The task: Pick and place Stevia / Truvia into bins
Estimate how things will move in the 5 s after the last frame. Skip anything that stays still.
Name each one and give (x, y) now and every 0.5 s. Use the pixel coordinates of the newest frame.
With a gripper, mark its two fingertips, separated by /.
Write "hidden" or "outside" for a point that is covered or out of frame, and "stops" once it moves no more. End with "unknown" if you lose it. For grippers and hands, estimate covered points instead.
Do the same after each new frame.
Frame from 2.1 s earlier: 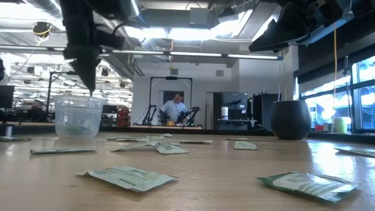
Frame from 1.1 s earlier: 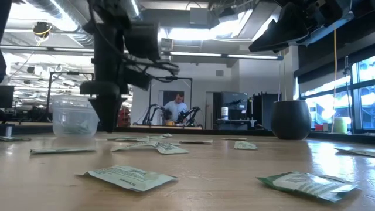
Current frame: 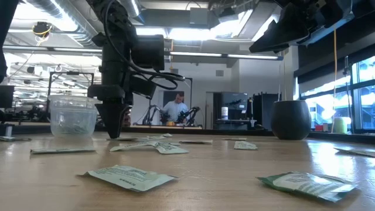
green sweetener packet: (122, 139) (122, 137) (114, 120) (106, 125) (101, 135) (100, 137) (100, 137) (100, 137) (102, 119) (104, 102) (101, 84)
robot's left gripper: (112, 142)/(110, 143) (114, 139)/(113, 139) (107, 122)/(106, 122) (113, 78)/(112, 78) (88, 83)/(87, 83) (116, 94)/(112, 94) (108, 132)/(102, 133) (102, 140)/(98, 140) (100, 140)/(99, 141) (107, 126)/(106, 126) (100, 82)/(100, 82)

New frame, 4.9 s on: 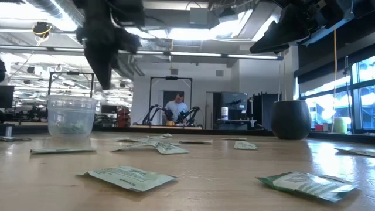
green sweetener packet: (105, 87) (82, 84) (68, 97) (71, 98) (71, 106) (73, 123) stops
green sweetener packet: (132, 139) (132, 139) (132, 139) (132, 139) (132, 139) (132, 139) (132, 139) (132, 139) (130, 139) (123, 128) (114, 108)
robot's left gripper: (106, 89)/(106, 89) (78, 91)/(78, 91) (71, 101)/(71, 102) (73, 101)/(73, 102) (75, 100)/(74, 100) (132, 76)/(129, 72) (137, 115)/(132, 115) (133, 138)/(127, 139) (129, 145)/(124, 146) (127, 141)/(124, 142) (118, 107)/(116, 107)

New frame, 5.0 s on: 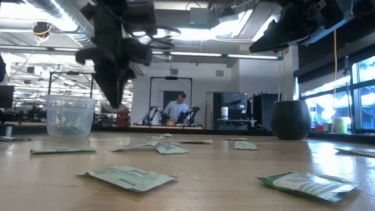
green sweetener packet: (114, 108) (85, 79) (80, 83) (77, 93) (73, 102) (71, 111) (69, 120) stops
robot's left gripper: (118, 107)/(116, 107) (81, 76)/(80, 76) (84, 83)/(83, 83) (80, 96)/(80, 97) (69, 96)/(68, 97) (69, 91)/(67, 93) (58, 66)/(58, 64) (31, 84)/(23, 85) (8, 122)/(3, 125) (1, 140)/outside outside

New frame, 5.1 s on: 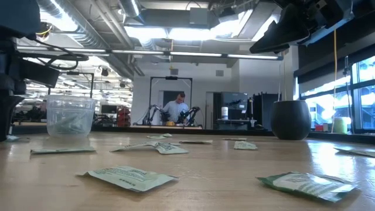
white and green sweetener packet: (11, 138) (55, 103) (98, 68) (135, 40) (142, 40) (140, 35) (140, 31) (146, 24) (145, 24) (148, 25) (156, 24)
robot's left gripper: outside (5, 133)/(3, 133) (91, 82)/(88, 80) (134, 45)/(133, 39) (140, 44)/(138, 39) (136, 38)/(134, 32) (137, 34)/(134, 28) (143, 22)/(140, 15) (143, 22)/(140, 15) (143, 22)/(140, 15) (146, 28)/(143, 21)
robot's right gripper: (254, 47)/(250, 51) (252, 44)/(248, 48) (225, 33)/(221, 34) (190, 27)/(188, 27) (179, 20)/(178, 20) (154, 33)/(151, 29) (149, 18)/(146, 15) (147, 13)/(144, 10) (148, 20)/(146, 17) (148, 20)/(147, 19) (149, 23)/(149, 22)

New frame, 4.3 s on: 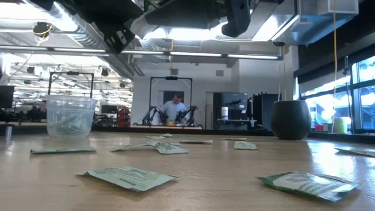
white and green sweetener packet: (145, 25) (153, 24) (161, 24) (240, 40) hidden hidden hidden hidden hidden hidden hidden
robot's left gripper: (143, 22)/(140, 15) (143, 23)/(140, 16) (149, 23)/(144, 14) (146, 51)/(144, 48) (145, 53)/(144, 50) (146, 52)/(144, 50) (146, 52)/(144, 50) (145, 52)/(144, 50) (155, 40)/(154, 36) (162, 54)/(162, 51) (160, 82)/(160, 79)
robot's right gripper: (148, 21)/(146, 18) (148, 20)/(147, 19) (154, 26)/(154, 26) (228, 24)/(228, 25) outside outside outside outside (314, 34)/(313, 40) (273, 38)/(270, 45) (273, 43)/(269, 49)

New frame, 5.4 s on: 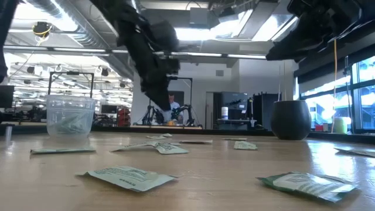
green sweetener packet: (163, 135) (159, 133) (156, 132) (153, 131) (124, 115) (95, 100) (69, 90) (68, 111) (69, 117) stops
robot's left gripper: (166, 111)/(169, 110) (164, 135)/(169, 135) (160, 136)/(163, 137) (160, 135)/(161, 136) (148, 107)/(149, 107) (108, 79)/(109, 78) (75, 100)/(75, 100) (79, 98)/(81, 99) (143, 89)/(143, 88) (165, 116)/(163, 118) (155, 136)/(154, 139)

